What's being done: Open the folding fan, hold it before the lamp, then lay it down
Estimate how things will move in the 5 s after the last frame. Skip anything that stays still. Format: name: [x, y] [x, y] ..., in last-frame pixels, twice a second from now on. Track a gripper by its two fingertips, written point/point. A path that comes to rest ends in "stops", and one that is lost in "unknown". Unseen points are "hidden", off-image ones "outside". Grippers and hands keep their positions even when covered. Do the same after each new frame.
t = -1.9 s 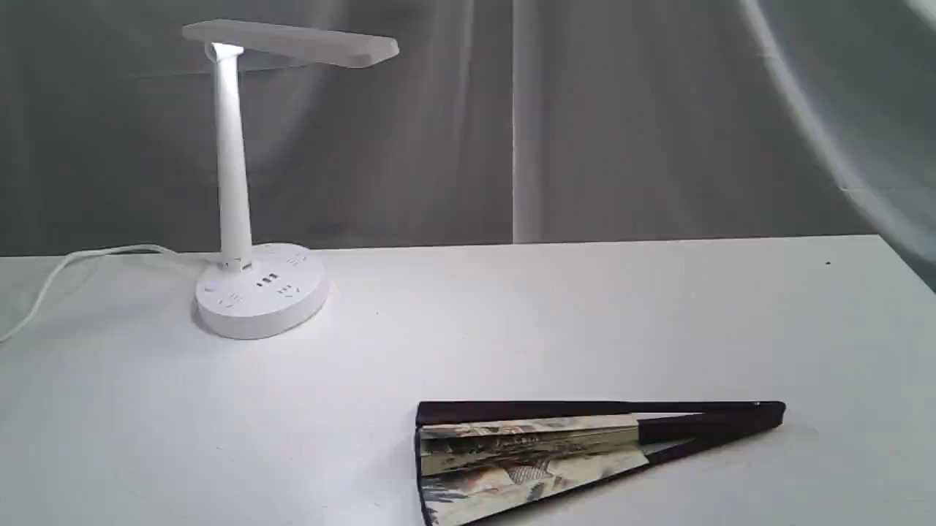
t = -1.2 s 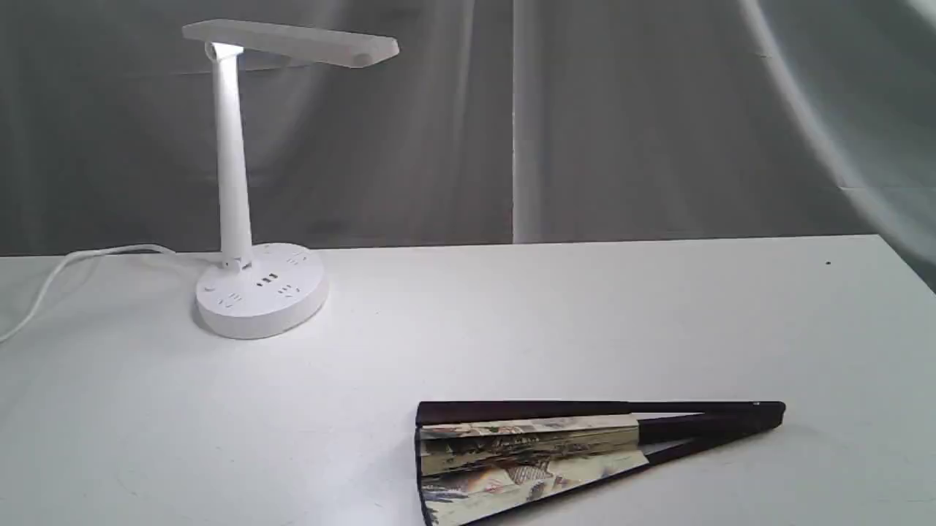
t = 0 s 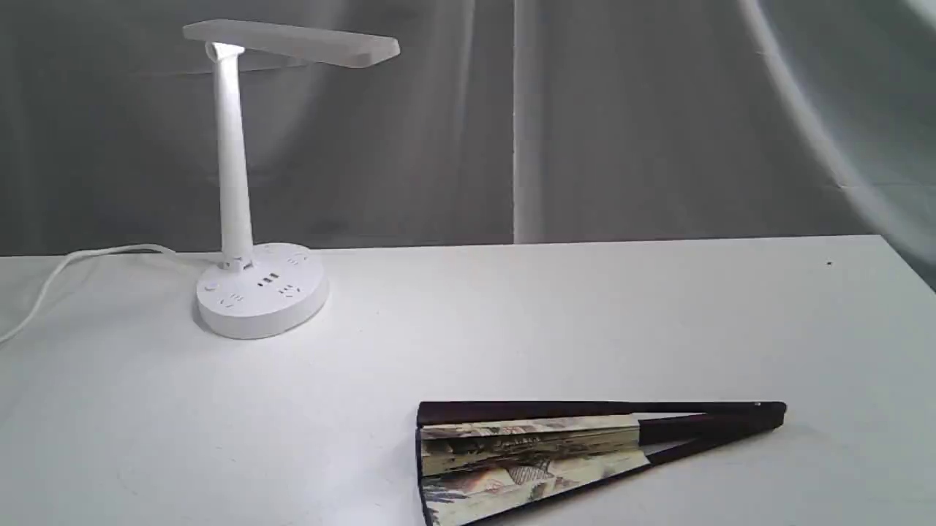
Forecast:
robot's left gripper: outside outside outside outside outside outside [101, 237]/[103, 237] [190, 316]/[190, 316] [224, 323]/[224, 323] [221, 328]/[221, 328] [220, 331]/[220, 331]
robot's right gripper: outside outside [818, 288]/[818, 288] [822, 304]/[822, 304] [823, 306]/[823, 306] [822, 304]/[822, 304] [821, 304]/[821, 304] [711, 350]/[711, 350] [655, 390]/[655, 390] [606, 386]/[606, 386] [606, 413]/[628, 395]

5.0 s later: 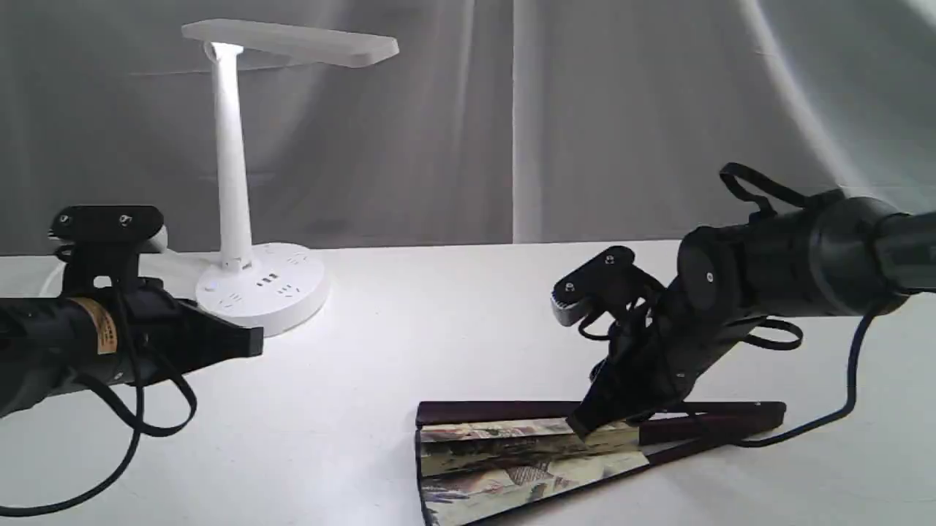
folding paper fan with dark ribs: [563, 449] [562, 447] [564, 440] [565, 444] [565, 449] [565, 449] [564, 450] [545, 457] [535, 460] [535, 460] [527, 459]
robot's left gripper: [220, 331]/[220, 331] [220, 331]/[220, 331] [219, 331]/[219, 331] [219, 332]/[219, 332] [220, 332]/[220, 332] [334, 371]/[334, 371] [400, 461]/[400, 461] [379, 466]/[379, 466] [343, 484]/[343, 484] [377, 494]/[378, 494] [382, 487]/[382, 487]
robot's right gripper: [606, 413]/[628, 395] [584, 421]/[635, 379] [597, 407]/[614, 391] [590, 403]/[592, 402] [602, 384]/[604, 383] [690, 374]/[692, 373] [709, 406]/[712, 405] [711, 493]/[714, 492] [641, 497]/[644, 497] [675, 426]/[677, 425] outside

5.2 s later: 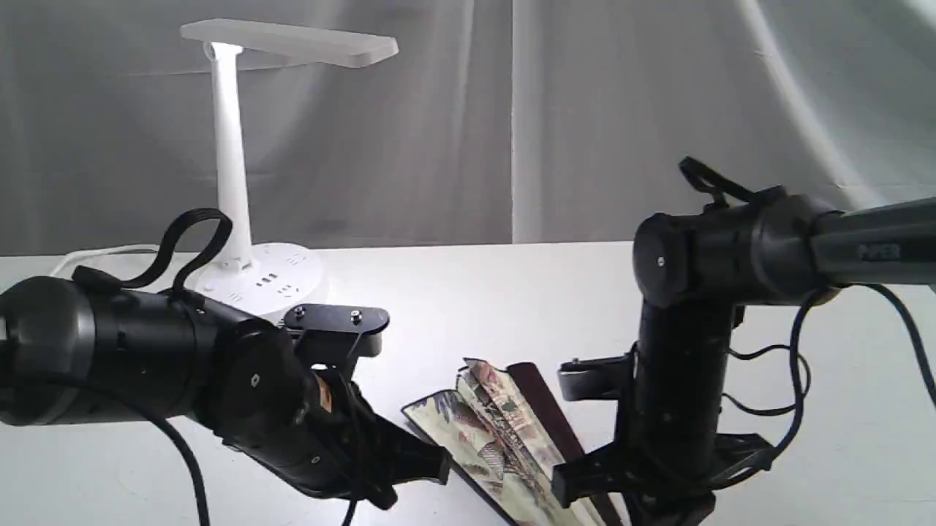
robot's left gripper: [385, 482]/[385, 482] [386, 490]/[386, 490] [382, 412]/[382, 412] [378, 404]/[379, 404] [412, 382]/[412, 382] [257, 363]/[257, 363] [241, 369]/[241, 369] [332, 379]/[332, 379] [473, 380]/[473, 380] [546, 358]/[546, 358] [519, 400]/[519, 400]
robot's right gripper: outside outside [621, 409]/[623, 407] [554, 273]/[557, 272] [580, 327]/[583, 326] [597, 336]/[600, 336] [630, 382]/[633, 382] [631, 429]/[634, 429] stops

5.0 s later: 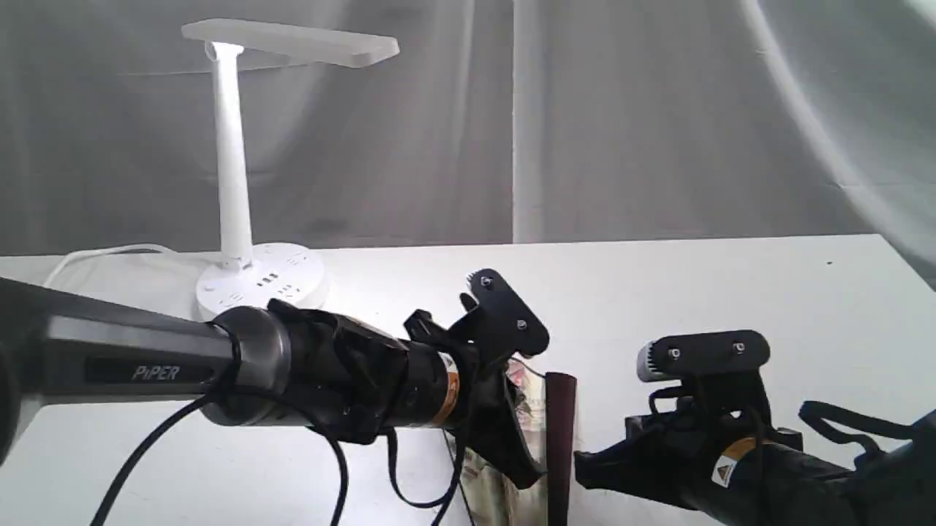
robot's left gripper: [519, 400]/[519, 400] [508, 402]/[508, 402] [505, 412]/[505, 412] [505, 412]/[505, 412] [505, 412]/[505, 412] [505, 412]/[505, 412] [505, 413]/[505, 413] [503, 419]/[503, 419] [503, 419]/[503, 419] [504, 388]/[504, 388] [499, 409]/[499, 409]
robot's right gripper: [631, 429]/[634, 429] [631, 429]/[634, 429] [586, 463]/[624, 461] [577, 441]/[625, 449] [612, 398]/[657, 403] [749, 326]/[749, 326] [641, 344]/[641, 344] [584, 401]/[594, 414] [557, 443]/[595, 475] [523, 429]/[561, 461] [543, 435]/[549, 441]

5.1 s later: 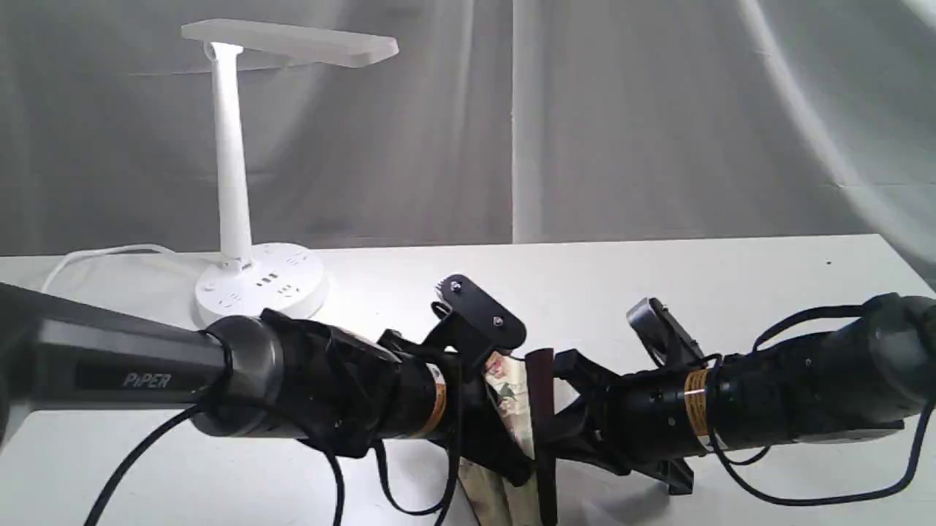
folding paper fan with dark ribs: [507, 453] [499, 446] [503, 453] [509, 462] [513, 471] [517, 479] [519, 480] [517, 478] [508, 467] [499, 448] [519, 389]
robot's left gripper: [492, 407]/[492, 407] [521, 437]/[521, 437] [513, 455]/[513, 455] [514, 456]/[514, 456] outside [565, 485]/[565, 485] [506, 456]/[506, 456] [501, 454]/[501, 454] [501, 454]/[501, 454] [492, 353]/[492, 353] [438, 310]/[438, 310]
robot's right gripper: [541, 432]/[547, 438] [528, 431]/[532, 435] [527, 439]/[531, 443] [508, 397]/[539, 430] [516, 411]/[552, 437] [559, 393]/[593, 419] [552, 436]/[589, 460] [520, 449]/[560, 469] [538, 465]/[550, 471] [534, 417]/[537, 421] [557, 351]/[558, 355]

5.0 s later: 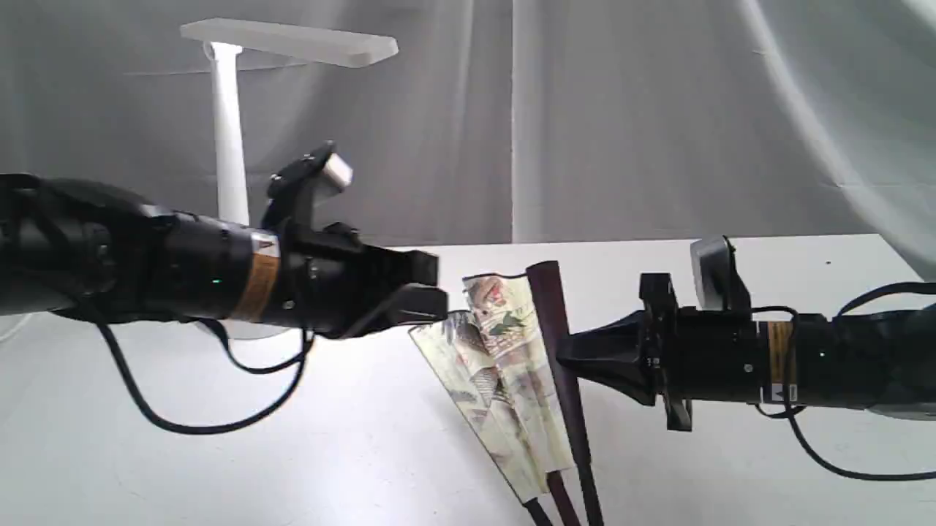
folding paper fan with dark ribs: [519, 389] [524, 378] [522, 376] [523, 371] [524, 367] [523, 370] [522, 373] [524, 374] [534, 386] [537, 400] [538, 409]
robot's left gripper: [438, 310]/[438, 310] [390, 356]/[390, 356] [406, 379]/[406, 376] [408, 396]/[412, 344] [472, 364]/[477, 314] [477, 347]/[481, 305] [487, 362]/[494, 323] [490, 345]/[491, 341] [501, 338]/[501, 337] [515, 362]/[515, 362] [518, 370]/[518, 370]
robot's right gripper: [557, 351]/[558, 355] [563, 343]/[564, 348] [564, 336]/[565, 341] [565, 328]/[566, 332] [565, 329]/[566, 333] [565, 329]/[566, 334] [564, 334]/[565, 338] [564, 336]/[566, 341] [559, 322]/[569, 357] [557, 317]/[570, 361] [558, 334]/[567, 364]

